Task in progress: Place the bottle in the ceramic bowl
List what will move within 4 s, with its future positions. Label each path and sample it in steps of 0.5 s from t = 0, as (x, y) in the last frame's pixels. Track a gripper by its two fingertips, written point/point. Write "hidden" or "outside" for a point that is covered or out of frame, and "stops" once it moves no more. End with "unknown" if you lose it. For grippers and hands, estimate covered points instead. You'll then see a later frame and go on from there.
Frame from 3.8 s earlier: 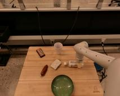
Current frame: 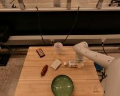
clear plastic bottle with white cap: (74, 64) (75, 64) (75, 65) (73, 67) (70, 72) (70, 79) (68, 82) (67, 85) (66, 85)
robot's right gripper: (78, 67)/(77, 66) (78, 66)/(78, 65) (78, 67)/(78, 66) (76, 70)/(76, 69) (74, 74)/(74, 74) (74, 80)/(73, 79) (74, 86)/(70, 81) (76, 91)/(66, 79) (75, 91)/(65, 79)

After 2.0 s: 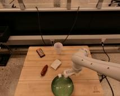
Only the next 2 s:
clear plastic bottle with white cap: (70, 72) (70, 79) (68, 82) (67, 85) (66, 85)
robot's right gripper: (74, 74)/(74, 74) (74, 80)/(73, 79) (74, 86)/(70, 81) (76, 91)/(66, 79) (75, 91)/(65, 79)

